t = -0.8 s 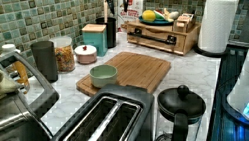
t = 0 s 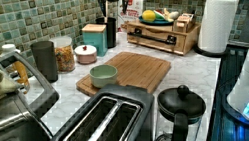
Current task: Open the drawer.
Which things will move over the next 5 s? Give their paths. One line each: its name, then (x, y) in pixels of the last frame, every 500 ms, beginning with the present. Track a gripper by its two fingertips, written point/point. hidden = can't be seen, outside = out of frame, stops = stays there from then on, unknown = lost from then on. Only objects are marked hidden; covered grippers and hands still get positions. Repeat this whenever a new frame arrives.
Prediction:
robot gripper: (105, 16)/(124, 14) (116, 24)/(132, 21) (127, 32)/(140, 28) (135, 23)/(147, 17) (138, 22)/(149, 16) (141, 27)/(151, 20) (140, 28)/(151, 22) (144, 35)/(154, 29) (142, 41)/(153, 35) (142, 50)/(152, 43) (141, 50)/(152, 43)

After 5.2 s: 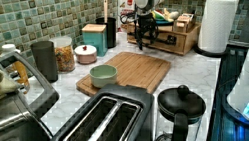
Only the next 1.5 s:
wooden drawer with black handle: (162, 34) (162, 34) (157, 37) (148, 43)
robot gripper: (141, 50)/(152, 43) (141, 50)/(152, 44) (133, 54)/(145, 47) (120, 62)/(133, 54)

